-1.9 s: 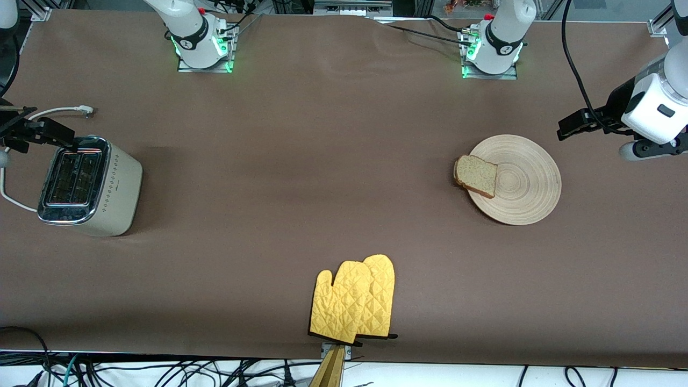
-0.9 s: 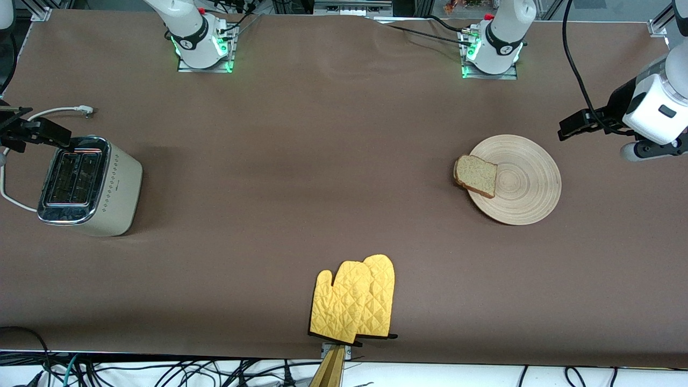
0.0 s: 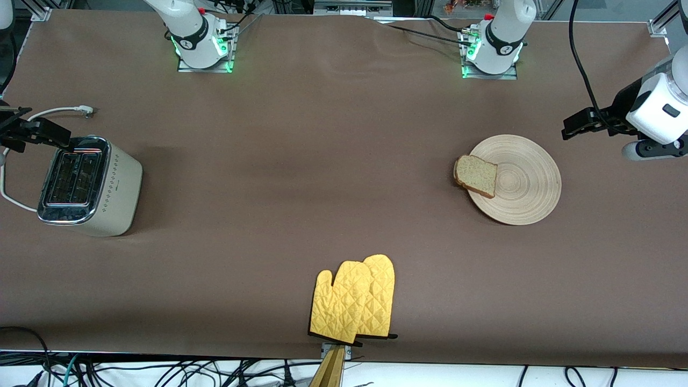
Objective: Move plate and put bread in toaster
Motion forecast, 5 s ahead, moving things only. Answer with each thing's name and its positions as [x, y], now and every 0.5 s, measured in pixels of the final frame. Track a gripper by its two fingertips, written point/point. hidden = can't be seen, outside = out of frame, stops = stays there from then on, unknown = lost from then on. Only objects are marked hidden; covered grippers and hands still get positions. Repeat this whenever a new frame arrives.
robot's left gripper: [565, 135]/[607, 131] [566, 135]/[607, 131] [566, 136]/[608, 132] [567, 137]/[608, 132] [565, 137]/[606, 133] [566, 137]/[607, 133] [588, 142]/[628, 140] [621, 162]/[657, 163] [614, 171]/[640, 175] [593, 178]/[610, 186] [576, 176]/[588, 188]

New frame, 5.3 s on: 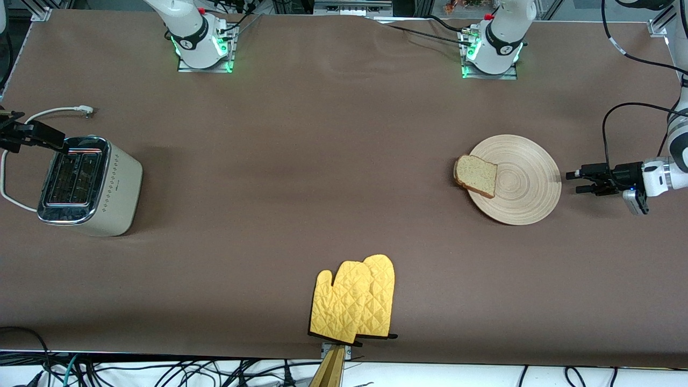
round wooden plate: [514, 180] [514, 180] [513, 180] [511, 180] [508, 180] [504, 181] [495, 186] [455, 198] [421, 200] [384, 201] [347, 202]
slice of bread: [475, 175] [475, 175] [474, 176] [473, 176] [469, 177] [465, 179] [456, 185] [414, 200] [380, 201] [345, 203] [309, 205]
robot's left gripper: [567, 177]/[576, 189] [556, 174]/[563, 185] [552, 174]/[557, 181] [545, 176]/[549, 181] [540, 177]/[542, 179] [539, 177]/[540, 178] [532, 183]/[533, 184] [491, 193]/[491, 194] [457, 196]/[458, 196] [412, 193]/[412, 194] [374, 195]/[375, 196]

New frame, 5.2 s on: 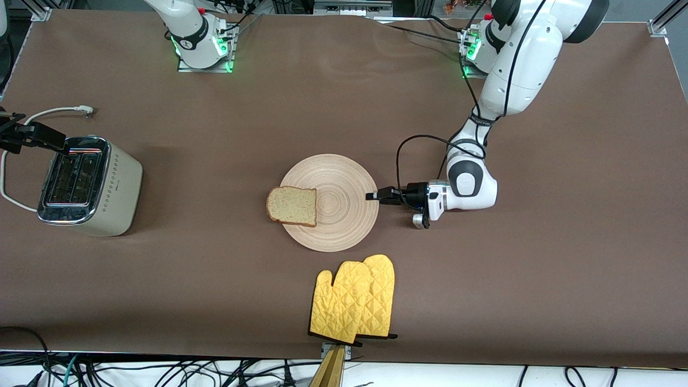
robot's left gripper: [367, 197]/[367, 198] [363, 199]/[364, 200] [361, 201]/[366, 205] [396, 214]/[402, 219] [464, 204]/[475, 207] [500, 187]/[523, 189] [527, 160]/[561, 158] [554, 146]/[592, 142] [568, 140]/[609, 135] [566, 139]/[607, 135] [580, 142]/[620, 136]
robot's right gripper: [21, 150]/[66, 151] [20, 149]/[65, 151] [26, 152]/[70, 154] [61, 160]/[98, 160] [123, 185]/[151, 184] [194, 200]/[217, 201] [237, 207]/[257, 209] [255, 211]/[274, 213] [261, 212]/[277, 214] [272, 213]/[277, 213] [278, 214]/[281, 214]

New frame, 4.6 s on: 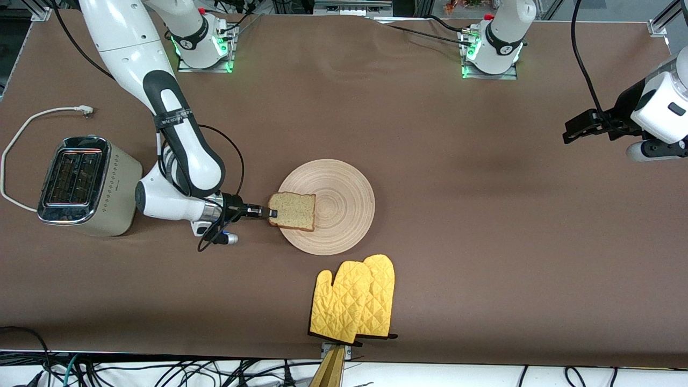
slice of bread: [291, 211] [294, 211] [257, 200] [172, 180] [99, 162] [53, 155] [37, 157] [41, 165] [46, 174] [52, 178] [59, 180]
robot's left gripper: [566, 139]/[608, 135] [581, 142]/[622, 136] [584, 142]/[625, 136] [585, 142]/[626, 136] [583, 137]/[624, 131] stops
robot's right gripper: [273, 213]/[277, 213] [278, 214]/[280, 214] [248, 202]/[250, 202] [149, 181]/[151, 181] [63, 161]/[66, 161] [17, 151]/[20, 151] [10, 159]/[14, 159] [11, 167]/[14, 167] [23, 175]/[26, 175] [32, 182]/[35, 182] [49, 188]/[53, 189]

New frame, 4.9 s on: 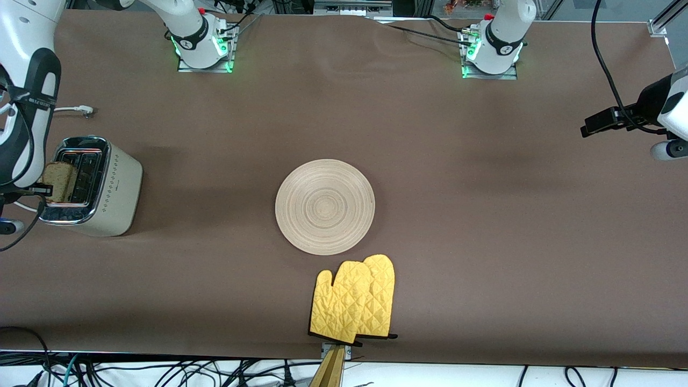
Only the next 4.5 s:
robot's right gripper: [47, 188]/[49, 188] [39, 190]/[59, 192] [4, 178]/[45, 182] [35, 172]/[80, 168] [65, 168]/[106, 161] [63, 165]/[104, 153] [30, 174]/[78, 166] [32, 151]/[76, 147] [35, 143]/[79, 142] [38, 142]/[80, 142]

